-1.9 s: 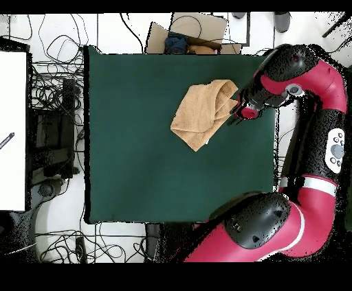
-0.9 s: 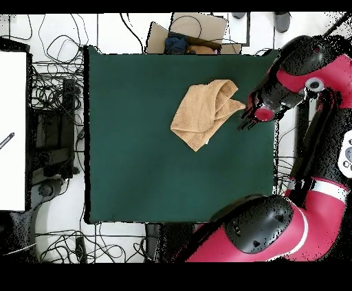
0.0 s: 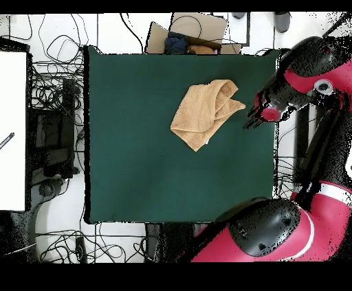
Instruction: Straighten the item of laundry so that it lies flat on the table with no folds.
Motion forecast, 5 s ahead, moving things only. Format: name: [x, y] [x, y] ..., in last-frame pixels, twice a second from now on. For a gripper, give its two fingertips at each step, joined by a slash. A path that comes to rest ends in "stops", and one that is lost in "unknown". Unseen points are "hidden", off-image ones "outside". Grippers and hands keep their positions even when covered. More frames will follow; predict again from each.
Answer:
gripper: [248, 127]/[249, 118] [252, 113]/[254, 104] [250, 109]/[252, 98] [247, 102]/[250, 91] [245, 94]/[249, 83] [245, 97]/[250, 86] [245, 98]/[249, 87] [240, 98]/[245, 88] [228, 99]/[234, 89] [222, 100]/[228, 90] [213, 106]/[219, 97]

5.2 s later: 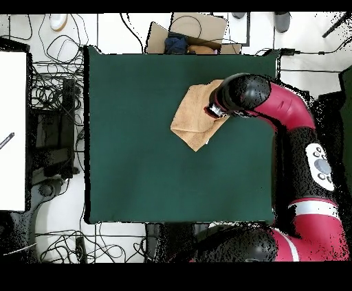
gripper: [207, 110]/[213, 101] [205, 105]/[211, 95] [209, 104]/[216, 94] [212, 108]/[219, 99] [216, 110]/[222, 101] [214, 114]/[220, 105] [210, 120]/[217, 111] [207, 125]/[213, 117] [208, 126]/[214, 118] [208, 126]/[214, 118] [205, 125]/[212, 117]

